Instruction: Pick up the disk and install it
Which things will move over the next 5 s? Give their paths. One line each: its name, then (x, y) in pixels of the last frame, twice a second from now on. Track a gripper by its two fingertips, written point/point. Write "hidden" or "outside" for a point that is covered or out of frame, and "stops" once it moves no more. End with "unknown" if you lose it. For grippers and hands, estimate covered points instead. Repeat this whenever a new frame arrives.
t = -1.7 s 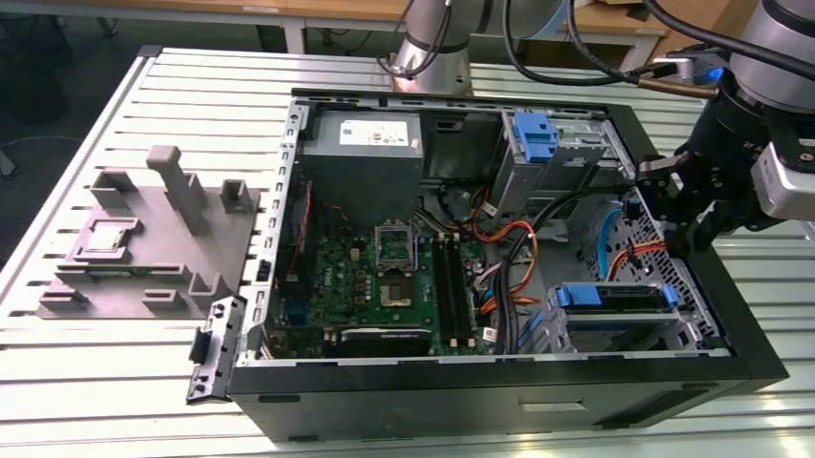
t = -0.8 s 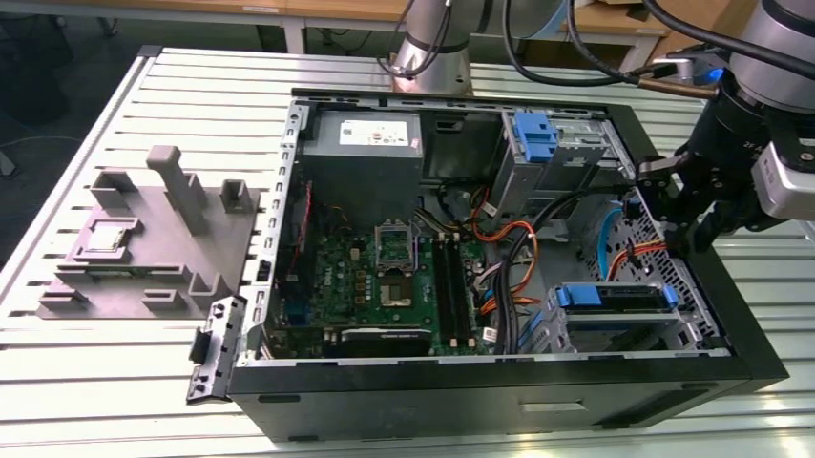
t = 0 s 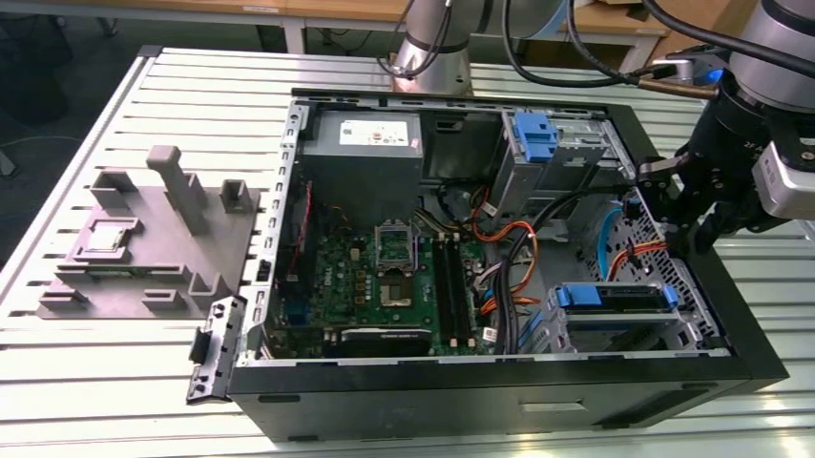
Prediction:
gripper: (676, 242)/(701, 245) (676, 242)/(702, 245) (677, 242)/(700, 245) (681, 242)/(696, 244) (681, 241)/(696, 243) (683, 241)/(699, 243) (683, 241)/(699, 243) (679, 241)/(704, 243) (678, 242)/(703, 244) (686, 242)/(695, 243) (692, 236)/(701, 237)

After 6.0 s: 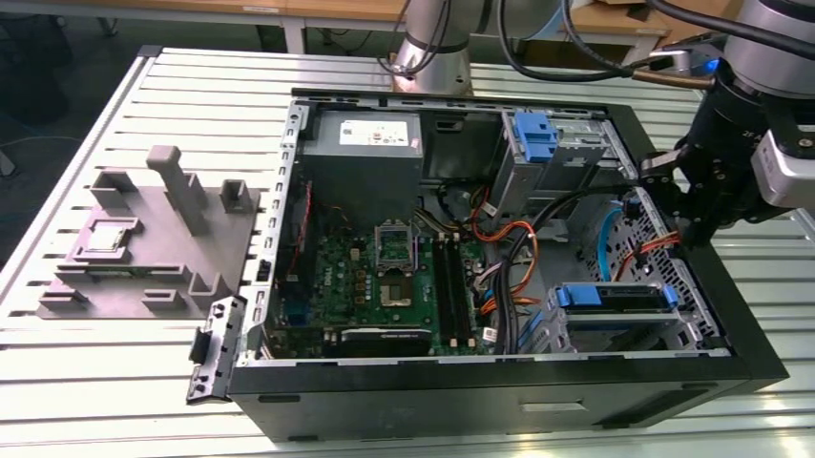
gripper: (690, 237)/(699, 237) (691, 238)/(699, 239) (690, 241)/(698, 242) (686, 241)/(695, 243) (688, 245)/(696, 247) (683, 247)/(691, 249) (681, 249)/(690, 251) (682, 252)/(690, 255) stops

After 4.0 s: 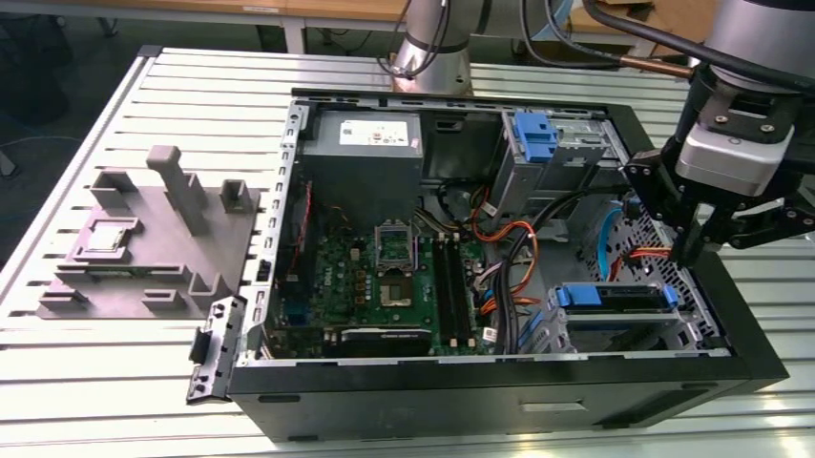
gripper: (682, 255)/(690, 258) (682, 255)/(690, 258) (682, 258)/(689, 261) (681, 261)/(688, 265) (679, 265)/(687, 269) (678, 268)/(685, 272) stops

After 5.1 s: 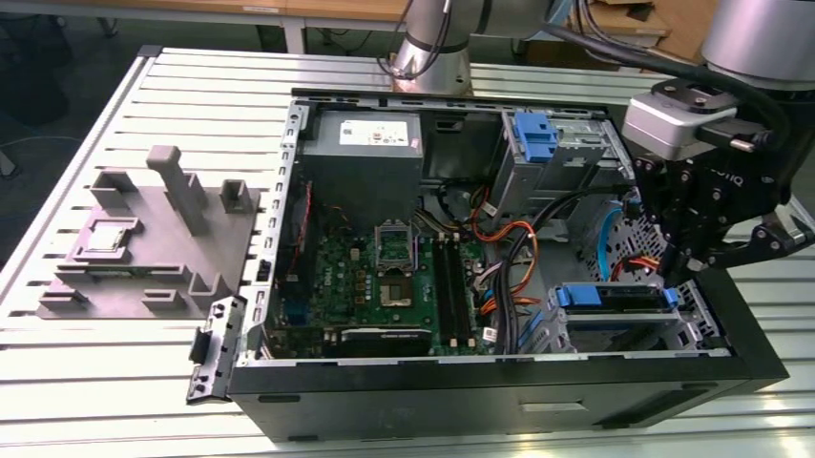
gripper: (674, 272)/(680, 277) (671, 275)/(677, 280) (671, 275)/(676, 280) (671, 275)/(676, 280) (670, 276)/(676, 281) (667, 278)/(672, 283) (662, 275)/(667, 281) (657, 271)/(662, 276) (654, 273)/(658, 278) (650, 272)/(654, 277) (647, 270)/(650, 275)

